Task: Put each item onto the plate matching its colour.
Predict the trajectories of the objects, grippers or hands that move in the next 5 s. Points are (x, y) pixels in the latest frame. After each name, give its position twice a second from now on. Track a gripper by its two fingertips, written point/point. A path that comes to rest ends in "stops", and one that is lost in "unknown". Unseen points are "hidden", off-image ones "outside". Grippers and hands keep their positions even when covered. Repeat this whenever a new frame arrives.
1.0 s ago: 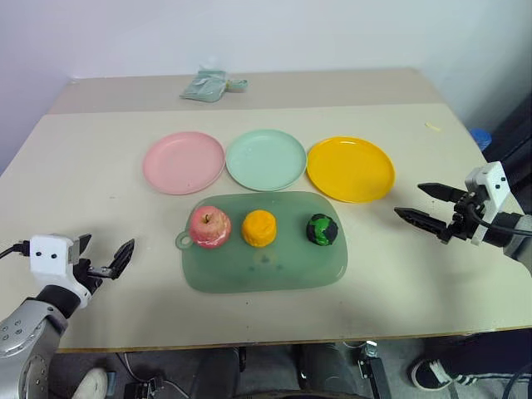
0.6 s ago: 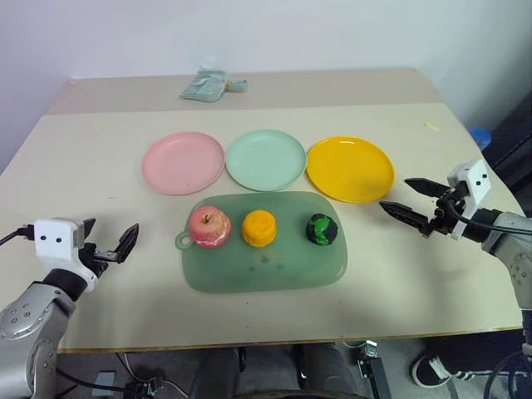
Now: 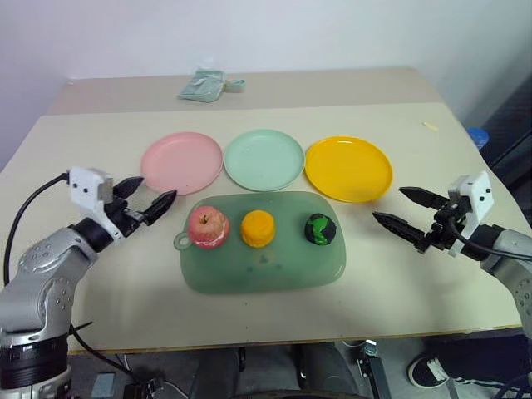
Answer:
pink-red apple: (209, 227) (210, 227) (176, 190) (182, 167) (187, 149) (193, 150) (185, 152) stops
pink plate: (183, 163) (183, 163) (183, 157) (176, 153) (170, 150) (177, 148) (169, 150) stops
yellow-orange lump: (258, 228) (258, 228) (258, 228) (258, 228) (258, 228) (258, 228) (258, 228) (292, 206) (326, 184) (353, 170) (353, 170)
green and black ball: (321, 229) (321, 229) (321, 229) (321, 229) (321, 229) (321, 229) hidden hidden hidden (321, 229) (311, 215)
left gripper: (144, 177)/(177, 190) (215, 204)/(232, 237) (168, 171)/(195, 187) (162, 139)/(193, 150) (150, 108)/(185, 114) (132, 154)/(168, 167) (185, 214)/(207, 241) (194, 221)/(215, 251) (203, 228)/(224, 261) (210, 235)/(230, 269) (202, 227)/(222, 262)
right gripper: (399, 189)/(372, 214) (387, 200)/(362, 228) (373, 196)/(350, 225) (363, 191)/(339, 220) (351, 183)/(327, 214) (305, 187)/(286, 224) (275, 197)/(256, 234) (302, 175)/(279, 205) (329, 152)/(301, 177) (340, 148)/(314, 175) (311, 205)/(298, 221)

